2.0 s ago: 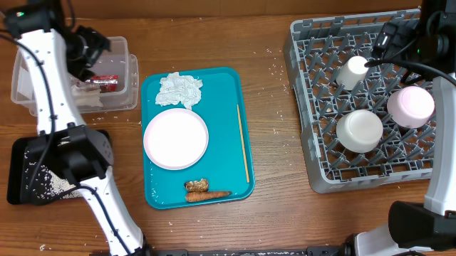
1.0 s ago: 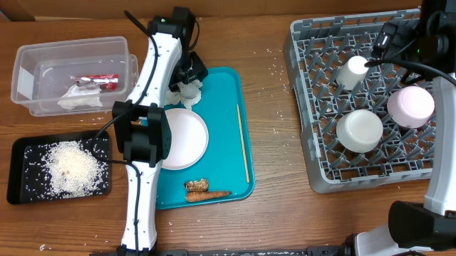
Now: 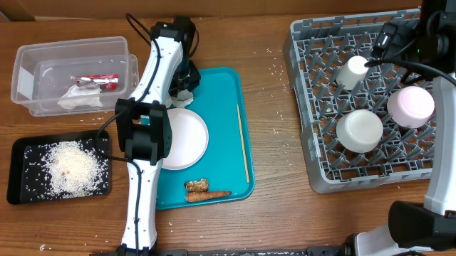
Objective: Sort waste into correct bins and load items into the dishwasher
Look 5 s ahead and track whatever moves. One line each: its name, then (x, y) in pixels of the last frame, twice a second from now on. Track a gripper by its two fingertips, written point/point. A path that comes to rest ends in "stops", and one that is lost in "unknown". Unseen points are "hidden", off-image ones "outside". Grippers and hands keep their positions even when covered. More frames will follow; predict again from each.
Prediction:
crumpled white napkin: (179, 95) (154, 75) (128, 54) (97, 65) (100, 75) stops
pale pink plate: (176, 139) (176, 139) (176, 139) (176, 139) (176, 139) (176, 139) (176, 139) (176, 139) (176, 139) (176, 139) (183, 132)
robot's left gripper: (176, 95)/(188, 90) (185, 90)/(185, 90) (140, 38)/(140, 38) (70, 64)/(89, 44) (68, 78)/(92, 52) (12, 85)/(41, 48) (12, 85)/(45, 51) stops
robot's right gripper: (382, 46)/(427, 61) (382, 46)/(427, 61) (382, 46)/(427, 61) (382, 46)/(427, 61) (381, 46)/(426, 61) (382, 45)/(427, 60) (305, 26)/(333, 39) (200, 113)/(234, 107) (192, 130)/(214, 126) (200, 134)/(214, 132) (213, 132)/(213, 132)

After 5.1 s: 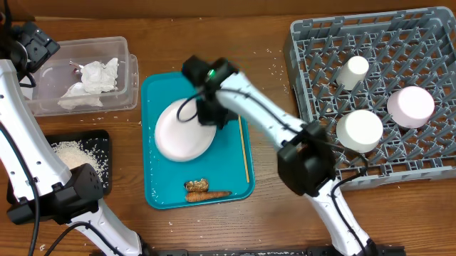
pale pink plate: (185, 130) (265, 48) (326, 31) (322, 28) (319, 29) (313, 39) (310, 47) (313, 45) stops
robot's right gripper: (217, 124)/(217, 124) (307, 48)/(307, 48) (368, 25)/(368, 25) (363, 22)/(363, 22) (359, 28)/(359, 28) (342, 35)/(345, 35) (309, 40)/(347, 42) (279, 16)/(314, 24) (228, 93)/(252, 92) (224, 137)/(245, 137) (225, 138)/(246, 138)

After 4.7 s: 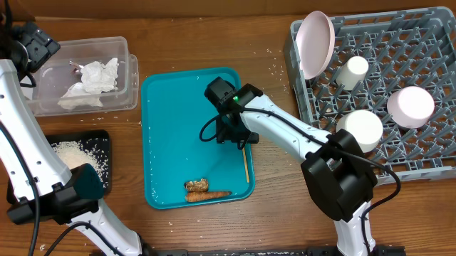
wooden chopstick: (243, 143) (243, 143) (244, 143) (242, 143) (236, 149) (266, 116) (304, 84) (323, 96) (318, 103) (317, 106) hidden
robot's right gripper: (225, 139)/(247, 139) (224, 136)/(245, 136) (225, 139)/(246, 139) (227, 139)/(244, 138) (232, 147)/(233, 147) (248, 106)/(248, 106) (314, 72)/(314, 72) (320, 92)/(320, 92) (316, 97)/(316, 97) (314, 104)/(314, 104) (315, 102)/(321, 101)

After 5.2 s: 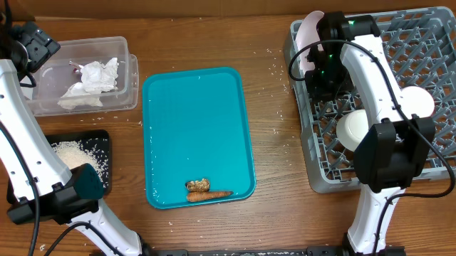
robot's left gripper: (12, 85)/(46, 51) (12, 85)/(46, 51) (12, 85)/(46, 51) (12, 85)/(46, 51) (12, 85)/(46, 51) (12, 85)/(46, 51) (12, 85)/(46, 51) (72, 65)/(102, 37) (167, 89)/(205, 85) (163, 166)/(202, 160) (172, 189)/(205, 175)
robot's right gripper: (314, 102)/(322, 101) (295, 103)/(303, 103) (223, 133)/(248, 121) (196, 149)/(230, 132) (327, 79)/(371, 94) (455, 84)/outside stops

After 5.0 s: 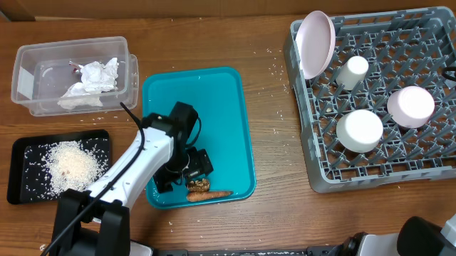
brown food scrap: (198, 186) (198, 186) (198, 186) (198, 186) (198, 186) (199, 186) (198, 178) hidden hidden (190, 169) (190, 169)
robot's left gripper: (172, 189)/(205, 175) (181, 183)/(214, 176) (183, 191)/(216, 187) (181, 189)/(213, 185) (183, 190)/(209, 186) (186, 191)/(210, 187) (184, 183)/(208, 180) (186, 172)/(209, 169) (170, 161)/(194, 155) (171, 158)/(204, 152) (183, 157)/(208, 164)

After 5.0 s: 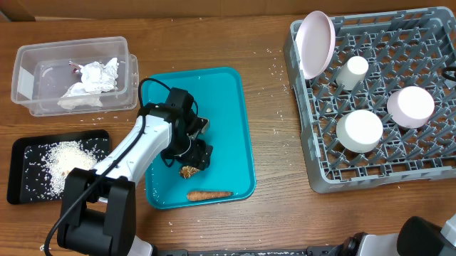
brown food scrap: (190, 169) (190, 170) hidden hidden hidden hidden (147, 153) (101, 159) (63, 165) (70, 170) (69, 170)
robot's left gripper: (183, 157)/(208, 164) (175, 157)/(198, 172) (180, 165)/(199, 183) (183, 163)/(195, 173) (184, 166)/(194, 171) (179, 166)/(187, 168) (139, 139)/(150, 138) (79, 145)/(89, 139) (55, 166)/(64, 155) (66, 175)/(79, 158) (116, 159)/(130, 142)

